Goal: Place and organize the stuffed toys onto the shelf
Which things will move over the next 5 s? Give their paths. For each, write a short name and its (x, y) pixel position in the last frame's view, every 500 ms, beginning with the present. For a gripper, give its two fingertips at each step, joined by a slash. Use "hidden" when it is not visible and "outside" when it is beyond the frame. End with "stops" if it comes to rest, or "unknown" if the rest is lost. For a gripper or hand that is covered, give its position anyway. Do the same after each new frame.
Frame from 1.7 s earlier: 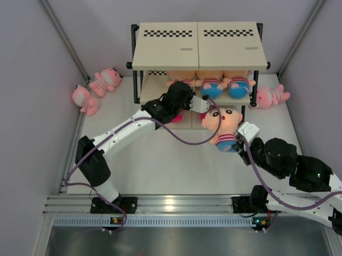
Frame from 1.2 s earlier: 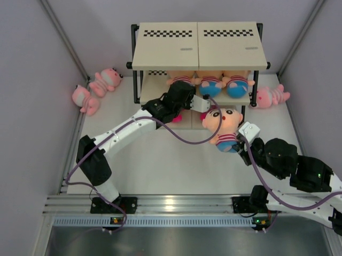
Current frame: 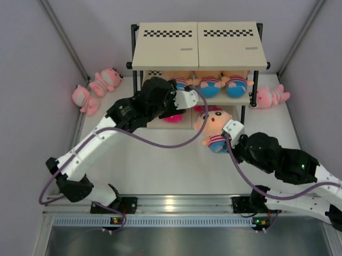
boy doll with blue shorts: (214, 130) (163, 114) (145, 97) (149, 84) (152, 81) stops
robot's left gripper: (164, 88)/(170, 104) (94, 85)/(112, 94) (86, 90)/(106, 97) (87, 90)/(106, 98) (87, 90)/(106, 98) (87, 91)/(106, 99) (90, 93)/(109, 101) (121, 111)/(131, 119) (144, 106)/(151, 114) (145, 97)/(153, 105) (147, 103)/(155, 113)
robot's right gripper: (224, 144)/(225, 144) (171, 131)/(171, 130) (147, 105)/(148, 105) (155, 95)/(156, 95) (155, 92)/(156, 91) (150, 92)/(159, 89) (146, 100)/(159, 92) (156, 107)/(170, 96) (211, 111)/(229, 102) (248, 110)/(269, 110) (262, 111)/(282, 115)

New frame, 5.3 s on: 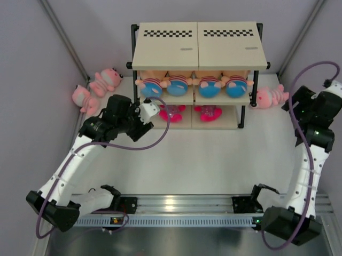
pink striped plush toy: (269, 97) (269, 97) (269, 97) (268, 100) (293, 74) (278, 73) (189, 116) (170, 123) (168, 124) (173, 139) (174, 144)
robot's left gripper: (138, 121)/(146, 132) (123, 137)/(130, 147) (118, 135)/(126, 145) (119, 134)/(127, 143) (121, 127)/(129, 136) (128, 115)/(141, 132) (137, 114)/(148, 131) (149, 116)/(159, 134) (158, 129)/(158, 129) (160, 143)/(160, 143) (160, 147)/(160, 147)
robot's right gripper: (288, 101)/(305, 110) (285, 95)/(296, 104) (278, 90)/(290, 95) (278, 100)/(278, 100) (330, 63)/(330, 64) (296, 66)/(297, 67) (203, 106)/(204, 107) (183, 114)/(183, 114) (176, 115)/(177, 115) (198, 119)/(211, 102) (187, 136)/(191, 121)

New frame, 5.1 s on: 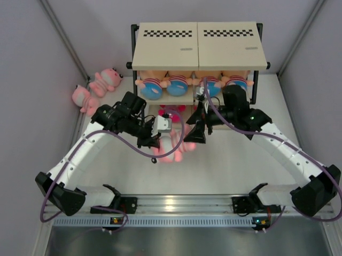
pink striped plush toy: (174, 144) (176, 138) (224, 44) (242, 34) (240, 34) (242, 34) stops
pink striped plush toy: (85, 100) (85, 100) (85, 100) (85, 100) hidden (85, 100) (85, 100) (85, 99) (90, 99) (98, 63) (137, 28)
robot's left gripper: (160, 146)/(160, 146) (153, 127)/(156, 147) (113, 96)/(131, 116) (103, 90)/(124, 103) (89, 88)/(111, 98) (92, 92)/(110, 95) (87, 105)/(102, 107) (89, 103)/(98, 104) (95, 111)/(96, 111) (94, 81)/(95, 81) (140, 50)/(141, 51)
robot's right gripper: (183, 140)/(186, 124) (183, 131)/(183, 130) (256, 35)/(258, 35) (251, 37)/(252, 38) (243, 35)/(259, 45) (237, 40)/(261, 41) (247, 42)/(274, 40) (245, 50)/(271, 47) (247, 53)/(274, 51) (251, 58)/(278, 55) (249, 64)/(276, 61)

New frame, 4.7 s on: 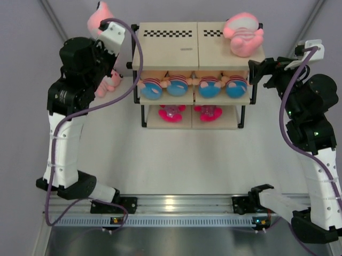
pink striped plush toy: (100, 26) (170, 31) (179, 34) (181, 36) (182, 36) (185, 36) (191, 37) (195, 37) stops
pink striped plush toy: (106, 82) (106, 82) (106, 82) (106, 82) (106, 82) (106, 82) (106, 82) (106, 82) (105, 81) (104, 81) (106, 89)
robot's left gripper: (108, 54)/(109, 54) (162, 56)/(163, 57) (173, 45)/(186, 59) (150, 32)/(174, 50) (94, 42)/(120, 49) (87, 60)/(110, 64) (87, 71)/(107, 74) (96, 80)/(113, 83) (99, 82)/(114, 85) (100, 89)/(109, 91) (104, 93)/(104, 93)
robot's right gripper: (251, 60)/(278, 57) (250, 65)/(276, 62) (249, 63)/(276, 59) (228, 32)/(253, 25) (177, 43)/(198, 37) (193, 42)/(194, 42) (198, 43)/(206, 42) (199, 45)/(221, 38) (213, 61)/(236, 52) (210, 69)/(232, 58) (215, 71)/(237, 60)

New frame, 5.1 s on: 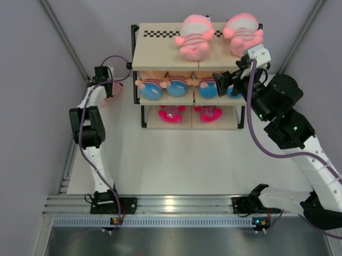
pink striped plush toy: (195, 37) (195, 37) (195, 37) (195, 37) (195, 37) (195, 37) (195, 37) (195, 37) (198, 36) (201, 35) (201, 35)
pink striped plush toy: (106, 91) (114, 98) (121, 118) (124, 118) (122, 117) (123, 127) (116, 78) (137, 49) (150, 40) (156, 39) (161, 40)
robot's left gripper: (106, 96)/(106, 96) (108, 104)/(108, 104) (112, 124)/(112, 124) (116, 127)/(116, 127) (115, 125)/(115, 125) (105, 120)/(115, 119) (47, 97)/(78, 96) (55, 89)/(84, 89) (68, 86)/(94, 87) (91, 86)/(111, 86) (94, 89)/(113, 89)
robot's right gripper: (214, 72)/(236, 61) (174, 116)/(187, 100) (122, 151)/(133, 131) (108, 138)/(121, 123) (111, 136)/(121, 125) (118, 132)/(119, 132) (112, 105)/(113, 105) (149, 48)/(149, 47) (153, 49)/(156, 42) (153, 55)/(164, 32) (181, 37)/(203, 8)

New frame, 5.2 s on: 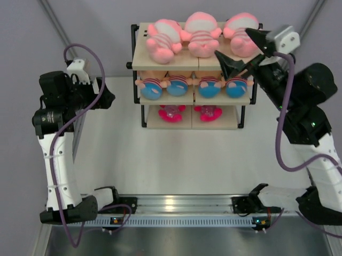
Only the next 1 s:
robot's left gripper: (95, 95)/(114, 96) (100, 125)/(118, 127) (100, 139)/(119, 141)
robot's right gripper: (216, 49)/(246, 28) (255, 113)/(280, 118) (242, 138)/(263, 144)

